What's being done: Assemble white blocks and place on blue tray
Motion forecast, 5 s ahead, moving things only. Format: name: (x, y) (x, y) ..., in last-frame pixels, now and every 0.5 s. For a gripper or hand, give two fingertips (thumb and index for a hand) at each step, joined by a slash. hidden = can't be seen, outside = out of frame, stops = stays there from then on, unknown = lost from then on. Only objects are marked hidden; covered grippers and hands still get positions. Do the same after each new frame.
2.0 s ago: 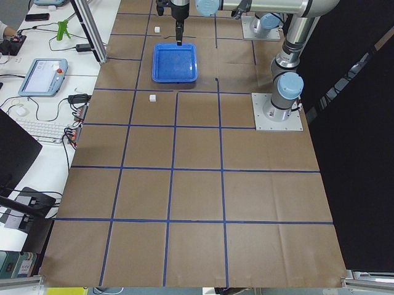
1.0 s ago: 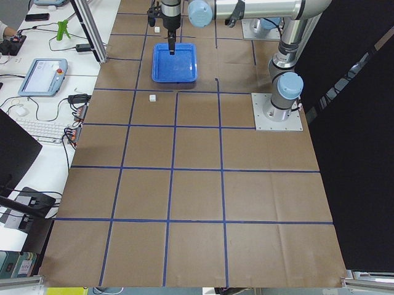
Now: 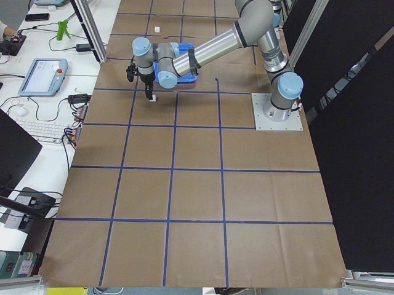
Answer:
white block: (153, 98) (153, 98) (153, 92) (153, 84) (162, 75) (171, 65) (173, 65) stops
white block: (157, 29) (157, 29) (157, 29) (157, 29) (157, 29) (157, 29) (157, 29) (157, 29) (157, 29) (156, 24) (154, 20)
human hand: (15, 36)/(19, 35) (15, 36)/(19, 35) (15, 36)/(19, 35) (15, 36)/(19, 35) (15, 36)/(19, 35) (15, 36)/(19, 35) (14, 36)/(18, 35) (13, 36)/(17, 35) (12, 36)/(16, 35) (24, 29)/(29, 25) (37, 21)/(43, 15)
robot's left gripper: (151, 99)/(152, 86) (153, 102)/(154, 90) (153, 101)/(154, 95) (152, 89)/(154, 85) (159, 66)/(164, 65) (170, 66)/(175, 65) (173, 66)/(179, 66) (172, 66)/(181, 66) (168, 57)/(183, 55) (171, 51)/(185, 44) (175, 47)/(184, 36)
robot's right gripper: outside outside outside outside outside (165, 14)/(153, 15) (166, 24)/(154, 24) (166, 26)/(156, 27) (162, 26)/(158, 27) (160, 20)/(155, 20) (159, 17)/(154, 17)

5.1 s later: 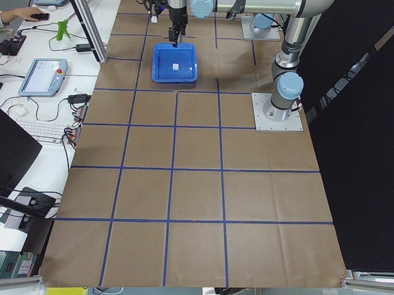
white block: (154, 19) (160, 29) (164, 42) (169, 50) (174, 58) (176, 62) stops
human hand: (38, 20)/(45, 14) (38, 20)/(45, 13) (24, 20)/(31, 10) (19, 27)/(25, 20) (14, 34)/(19, 31) (12, 37)/(17, 36) stops
robot's right gripper: (159, 17)/(154, 17) (166, 25)/(160, 25) (170, 40)/(164, 40) (177, 51)/(172, 51) (180, 57)/(175, 57) (181, 60)/(176, 60) stops

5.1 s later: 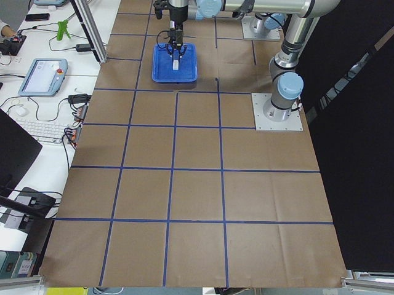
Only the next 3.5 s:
robot's right gripper: (181, 61)/(175, 60) (182, 60)/(172, 59) (177, 51)/(163, 49) (175, 33)/(163, 30) (176, 14)/(165, 8) outside outside outside

